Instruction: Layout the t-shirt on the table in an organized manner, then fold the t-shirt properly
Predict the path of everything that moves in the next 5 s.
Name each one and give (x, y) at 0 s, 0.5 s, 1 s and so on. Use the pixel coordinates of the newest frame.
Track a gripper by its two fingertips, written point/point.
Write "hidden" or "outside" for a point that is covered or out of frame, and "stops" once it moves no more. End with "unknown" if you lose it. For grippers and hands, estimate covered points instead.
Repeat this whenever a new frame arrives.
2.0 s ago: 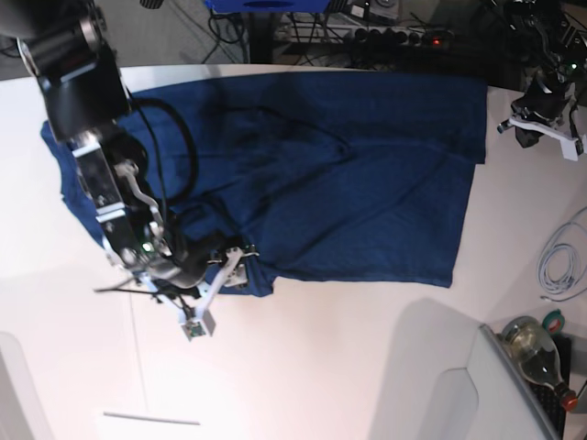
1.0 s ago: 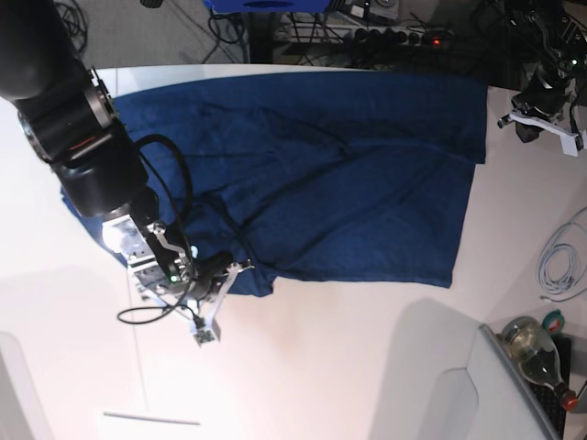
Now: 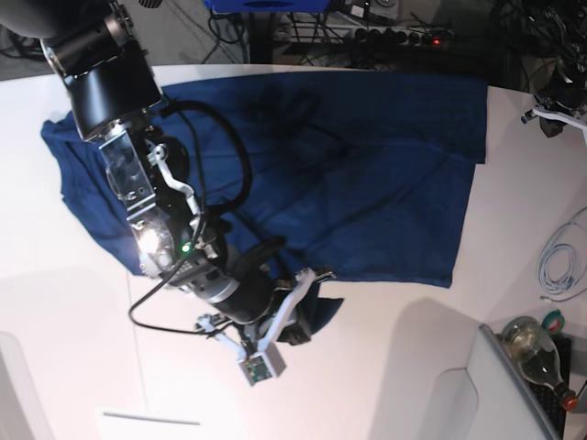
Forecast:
robot's left gripper: (548, 132)/(548, 132) (548, 131)/(548, 131) (548, 131)/(548, 131) (547, 124)/(547, 124) (546, 127)/(546, 127) (468, 150)/(468, 150) (472, 131)/(471, 131) (485, 144)/(485, 144) (492, 164)/(492, 164) (474, 138)/(473, 138) (482, 149)/(482, 149)
robot's right gripper: (298, 345)/(298, 346) (400, 297)/(400, 297) (389, 272)/(389, 272) (430, 220)/(430, 220) (417, 232)/(381, 265) (105, 271)/(105, 271) (116, 260)/(116, 260) (104, 255)/(104, 255) (85, 277)/(85, 277) (122, 290)/(91, 283) (118, 293)/(88, 285)

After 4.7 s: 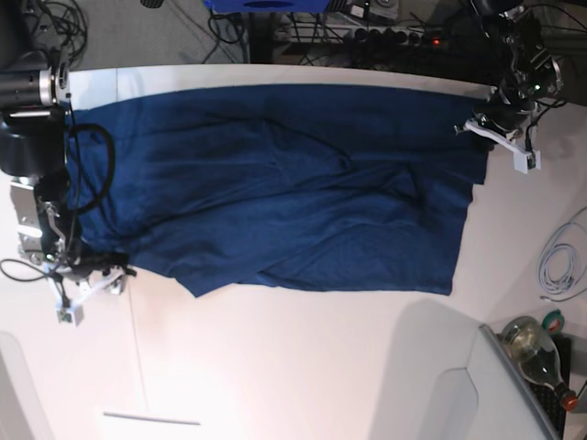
robot's left gripper: (477, 145)/(477, 145) (485, 143)/(485, 143) (500, 173)/(500, 173) (508, 209)/(508, 209) (504, 238)/(490, 243) (465, 251)/(440, 261) (461, 245)/(461, 246) (477, 225)/(477, 225) (491, 227)/(486, 228) (496, 259)/(463, 265) (475, 248)/(446, 259)
robot's right gripper: (119, 294)/(88, 287) (128, 292)/(98, 287) (133, 278)/(101, 278) (123, 263)/(116, 263) (119, 261)/(118, 261) (120, 273)/(119, 273) (120, 268)/(119, 269) (120, 266)/(119, 266) stops

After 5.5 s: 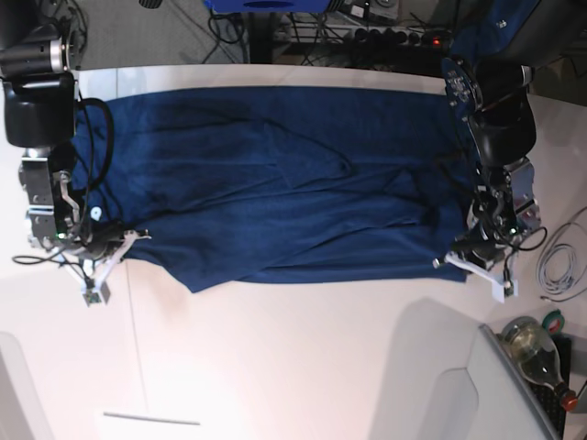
dark blue t-shirt: (279, 184) (281, 211) (282, 209) (275, 181) (274, 174) (273, 171) (270, 171) stops
robot's left gripper: (465, 269)/(464, 269) (479, 312)/(478, 313) (472, 298)/(471, 298) (480, 228)/(479, 229) (473, 200)/(472, 200) (472, 187)/(471, 187) stops
robot's right gripper: (120, 262)/(119, 262) (115, 291)/(114, 291) (118, 274)/(117, 274) (96, 236)/(95, 236) (101, 207)/(100, 207) (92, 232)/(72, 231) (78, 216)/(77, 216) (56, 231)/(56, 231) (106, 224)/(106, 224) (105, 195)/(105, 195) (129, 219)/(129, 219)

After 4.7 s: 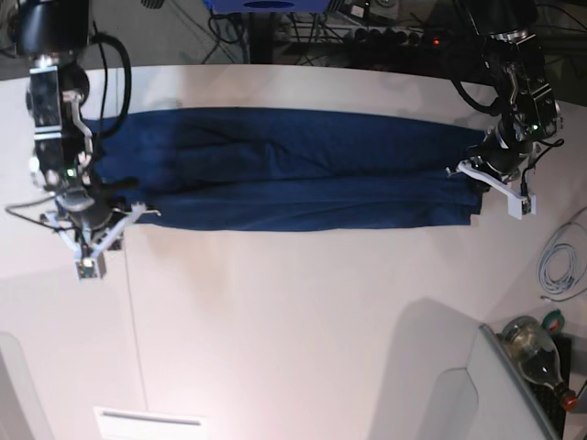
dark blue t-shirt: (268, 170) (268, 165) (268, 165) (268, 165) (268, 165) (267, 165) (263, 165) (279, 166) (282, 167) (259, 167) (251, 167)
robot's left gripper: (473, 189)/(472, 189) (473, 188)/(472, 188) (473, 188)/(472, 189) (486, 185)/(470, 189) (517, 185)/(471, 189) (513, 175)/(472, 184) (482, 177)/(453, 185) (469, 190)/(466, 191) (466, 203)/(462, 202) (354, 193)/(349, 191) (287, 182)/(283, 180)
robot's right gripper: (114, 247)/(113, 247) (132, 201)/(131, 201) (133, 189)/(132, 189) (133, 199)/(133, 199) (134, 191)/(133, 191) (134, 186)/(134, 186) (135, 181)/(134, 181) (135, 179)/(134, 179) (116, 183)/(115, 183) (91, 176)/(90, 176) (91, 177)/(90, 177)

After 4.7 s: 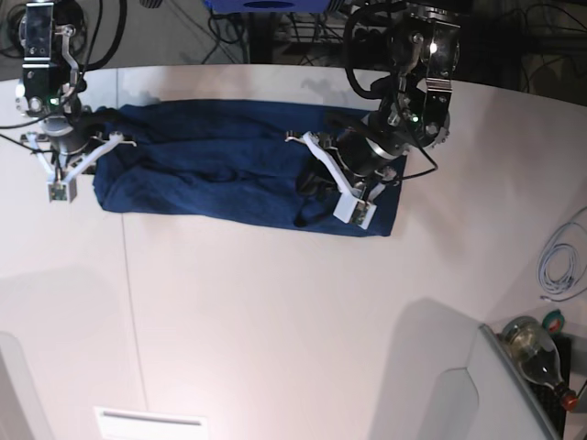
robot's left gripper: (309, 191)/(305, 190) (280, 184)/(276, 182) (275, 180)/(271, 178) (243, 179)/(212, 162) (302, 198)/(302, 198) (293, 205)/(293, 205) (336, 205)/(335, 205) (349, 208)/(349, 208) (455, 200)/(455, 200) (455, 174)/(455, 174) (438, 177)/(437, 177)
robot's right gripper: (91, 177)/(90, 177) (91, 177)/(90, 177) (91, 177)/(90, 177) (91, 177)/(90, 177) (92, 179)/(92, 178) (90, 181)/(90, 181) (90, 180)/(89, 180) (87, 181)/(86, 181) (112, 176)/(78, 166) (121, 126)/(120, 126) (122, 140)/(122, 140)

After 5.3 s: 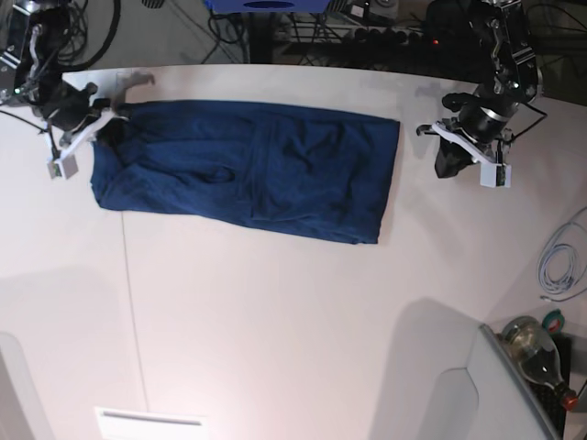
robot's left gripper: (439, 173)/(439, 173) (437, 167)/(437, 167) (436, 166)/(436, 166) (440, 164)/(440, 164) (441, 165)/(441, 165) (441, 164)/(441, 164) (441, 163)/(441, 163) (442, 181)/(442, 181) (391, 184)/(391, 184) (379, 190)/(379, 190) (357, 187)/(357, 187)
robot's right gripper: (116, 147)/(116, 147) (103, 164)/(102, 164) (130, 203)/(130, 203) (135, 176)/(135, 176) (141, 136)/(140, 136) (123, 156)/(123, 156) (69, 169)/(35, 166) (97, 151)/(68, 142) (138, 155)/(111, 148) (153, 156)/(132, 152) (149, 173)/(146, 173)

